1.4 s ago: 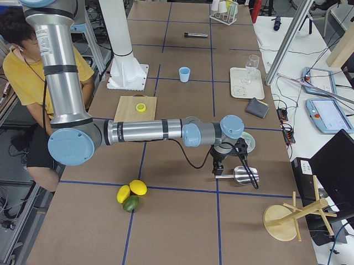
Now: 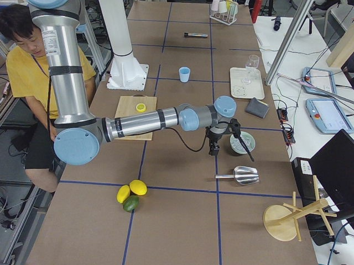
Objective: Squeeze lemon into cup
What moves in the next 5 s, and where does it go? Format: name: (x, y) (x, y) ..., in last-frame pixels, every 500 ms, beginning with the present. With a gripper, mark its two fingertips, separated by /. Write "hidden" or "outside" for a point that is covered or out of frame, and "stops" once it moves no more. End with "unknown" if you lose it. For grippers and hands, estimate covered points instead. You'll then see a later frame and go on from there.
robot's right gripper: (207, 137)/(210, 153) (190, 119)/(192, 134) (174, 107)/(172, 120) (156, 100)/(153, 111) (145, 100)/(141, 111) (141, 102)/(137, 113) (141, 104)/(137, 114) stops

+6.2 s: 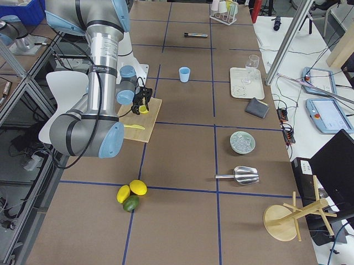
lemon slice: (144, 109) (145, 109) (146, 108) (147, 108) (152, 102) (157, 96) (172, 77) (181, 66) (183, 67) (184, 67) hidden
robot's right gripper: (141, 106)/(138, 114) (143, 106)/(140, 115) (143, 106)/(140, 114) (145, 107)/(143, 112) (148, 102)/(147, 106) (154, 95)/(153, 99) (170, 73)/(168, 77) (182, 65)/(180, 68) (182, 67)/(180, 71) stops

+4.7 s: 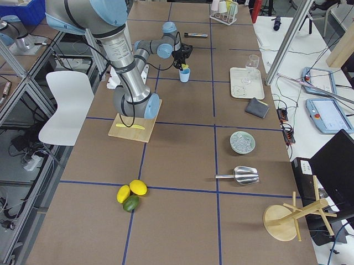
robot's left gripper: outside outside outside (198, 8)/(196, 12) (205, 19)/(204, 24) (203, 27)/(202, 32) (201, 30)/(200, 35) (200, 32)/(198, 37) (199, 34)/(198, 37) (201, 35)/(200, 37) (207, 33)/(206, 34)
robot's right gripper: (183, 67)/(181, 70) (185, 65)/(181, 72) (187, 64)/(183, 72) (193, 69)/(189, 79) (195, 81)/(192, 92) (195, 85)/(192, 96) stops

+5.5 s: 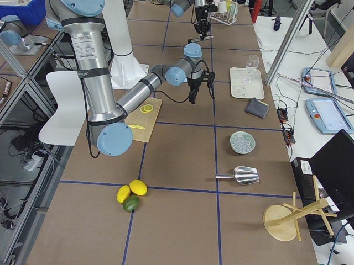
metal muddler with black tip: (200, 39) (198, 46) (196, 47) (193, 49) (190, 53) (188, 57) (187, 59) (186, 61) stops
robot's left gripper: (205, 40)/(202, 41) (201, 48)/(197, 49) (197, 46)/(194, 47) (197, 48)/(194, 49) (194, 52)/(191, 53) (190, 55)/(187, 56) (189, 56)/(186, 58) (189, 60)/(186, 61) stops
robot's right gripper: (197, 92)/(193, 103) (198, 100)/(195, 113) (199, 103)/(195, 116) stops

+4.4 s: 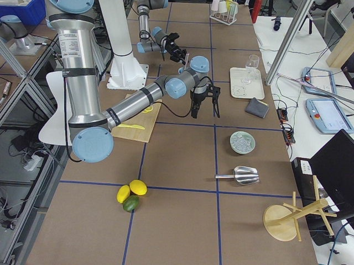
metal muddler with black tip: (185, 66) (185, 65) (193, 57) (201, 48) (206, 42) (206, 38) (206, 34) (200, 29) (196, 32) (193, 35) (192, 36)
robot's left gripper: (188, 63)/(185, 64) (187, 62)/(185, 64) (190, 53)/(187, 54) (200, 42)/(197, 44) (212, 41)/(210, 43) (222, 36)/(219, 38) (210, 34)/(209, 35) (203, 28)/(203, 30) (200, 30)/(200, 31) (195, 36)/(195, 37) (194, 36)/(194, 38)

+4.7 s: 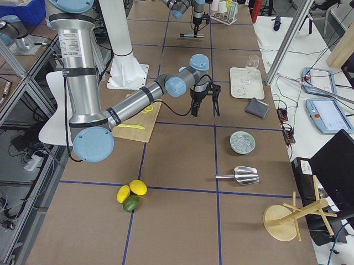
robot's left gripper: (195, 36)/(194, 38) (194, 36)/(194, 38) (194, 36)/(194, 38) (194, 36)/(193, 38) (194, 34)/(193, 38) (198, 25)/(196, 30) (202, 5)/(198, 9) outside stops
robot's right gripper: (199, 103)/(195, 116) (199, 102)/(195, 115) (199, 103)/(195, 115) (199, 103)/(195, 115) (199, 102)/(195, 115) (200, 103)/(196, 116) (207, 120)/(204, 135) (206, 152)/(207, 169) (201, 163)/(204, 181) stops

